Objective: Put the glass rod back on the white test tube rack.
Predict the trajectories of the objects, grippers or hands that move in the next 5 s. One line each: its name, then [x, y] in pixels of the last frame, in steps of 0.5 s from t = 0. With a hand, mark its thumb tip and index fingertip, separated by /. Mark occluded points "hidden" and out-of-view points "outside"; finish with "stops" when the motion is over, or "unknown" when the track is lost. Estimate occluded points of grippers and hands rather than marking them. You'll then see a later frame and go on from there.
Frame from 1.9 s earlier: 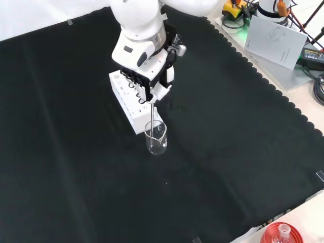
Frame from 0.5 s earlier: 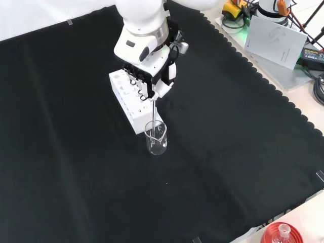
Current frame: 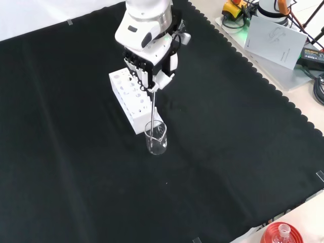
glass rod: [153, 107] [150, 91] [145, 73] [132, 54] [129, 48] [123, 39] [119, 35] [118, 37] [117, 39] [117, 40] [116, 43]
white five-fingered robot hand: [157, 86]/[152, 90] [155, 69]/[149, 73] [150, 50]/[144, 53] [137, 32]/[130, 35] [133, 26]/[126, 29] [126, 18]/[119, 20] [122, 14]/[115, 16] [121, 16]/[113, 17] [119, 18]/[112, 19] [119, 20]/[111, 21] [118, 23]/[111, 24]

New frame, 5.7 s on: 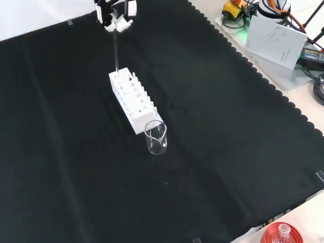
glass rod: [116, 46] [117, 50] [118, 54] [118, 60] [117, 66] [117, 68] [118, 73] stops
white five-fingered robot hand: [118, 27]/[110, 28] [118, 31]/[111, 33] [118, 36]/[111, 38] [118, 44]/[111, 46] [117, 50]/[110, 53] [116, 52]/[109, 55] [118, 58]/[111, 61] [119, 59]/[111, 62] [126, 57]/[100, 61] [129, 50]/[91, 53] [127, 41]/[88, 41]

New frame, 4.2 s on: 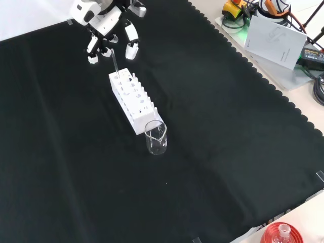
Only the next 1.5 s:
white five-fingered robot hand: [130, 56]/[93, 60] [128, 46]/[90, 48] [127, 36]/[88, 35] [132, 25]/[94, 23]

